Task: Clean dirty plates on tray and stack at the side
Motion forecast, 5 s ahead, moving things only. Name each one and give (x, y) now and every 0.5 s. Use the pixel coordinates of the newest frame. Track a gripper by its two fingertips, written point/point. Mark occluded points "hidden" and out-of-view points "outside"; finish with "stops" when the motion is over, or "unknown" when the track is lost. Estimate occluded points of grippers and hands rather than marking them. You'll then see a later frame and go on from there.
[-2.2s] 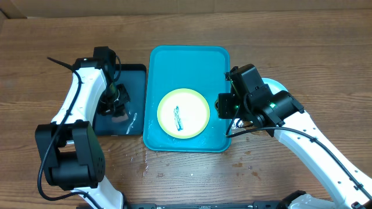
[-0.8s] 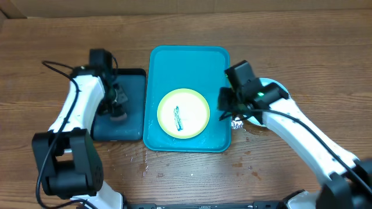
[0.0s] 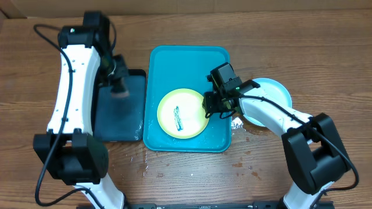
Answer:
green and pink sponge: (119, 91) (162, 90) (185, 111) (180, 114) (192, 107) (189, 123) (162, 117) (178, 116) (194, 114) (167, 116) (151, 99)
robot's left gripper: (119, 82)/(119, 82) (166, 82)/(166, 82) (187, 106)/(187, 106) (164, 109)/(164, 109) (196, 106)/(196, 106) (189, 126)/(189, 126) (156, 116)/(156, 116) (178, 94)/(179, 94) (195, 112)/(195, 112) (157, 115)/(157, 115) (140, 97)/(140, 97)
robot's right gripper: (204, 105)/(212, 105) (208, 109)/(209, 109) (209, 110)/(209, 110) (208, 111)/(209, 111) stops

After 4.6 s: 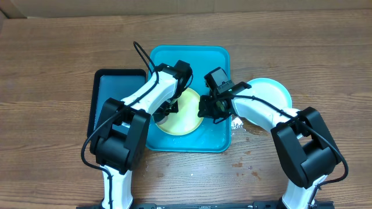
yellow plate: (178, 111) (180, 111) (181, 111) (181, 111) (184, 95) (119, 85) (106, 101) (104, 100) (111, 93) (161, 62) (256, 79)
green and pink sponge: (161, 117) (149, 94) (115, 96) (123, 121) (122, 120) (122, 120) (122, 120) hidden hidden (122, 120) (122, 120)
robot's left gripper: (153, 113)/(153, 113) (137, 88)/(138, 88) (110, 92)/(110, 91) (108, 122)/(130, 115) (86, 98)/(120, 84) (76, 112)/(112, 97) (78, 113)/(114, 98) (81, 113)/(116, 98) (65, 119)/(103, 104) stops
robot's right gripper: (205, 113)/(205, 113) (207, 113)/(207, 113) (207, 113)/(207, 113) (208, 114)/(208, 114) (212, 94)/(212, 94) (149, 77)/(149, 76) (134, 87)/(134, 87) (128, 85)/(128, 85) (128, 82)/(128, 82) (189, 63)/(189, 63) (298, 90)/(299, 91)

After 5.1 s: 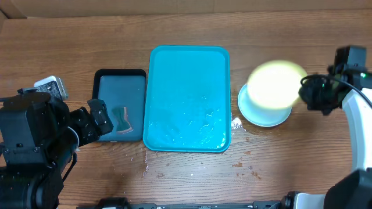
yellow plate: (277, 85) (264, 102) stops
robot's left gripper: (64, 120)/(103, 105) (64, 120)/(103, 105) (64, 120)/(103, 105) (64, 120)/(103, 105) (63, 120)/(102, 105) (63, 120)/(102, 105) (64, 120)/(103, 105) (68, 96)/(106, 88) (105, 119)/(137, 122) (113, 122)/(142, 124) (113, 122)/(142, 124)
robot's right gripper: (300, 100)/(301, 101) (278, 104)/(289, 112) (255, 113)/(280, 110) (266, 108)/(297, 99) (258, 127)/(287, 118) (257, 123)/(286, 115) stops

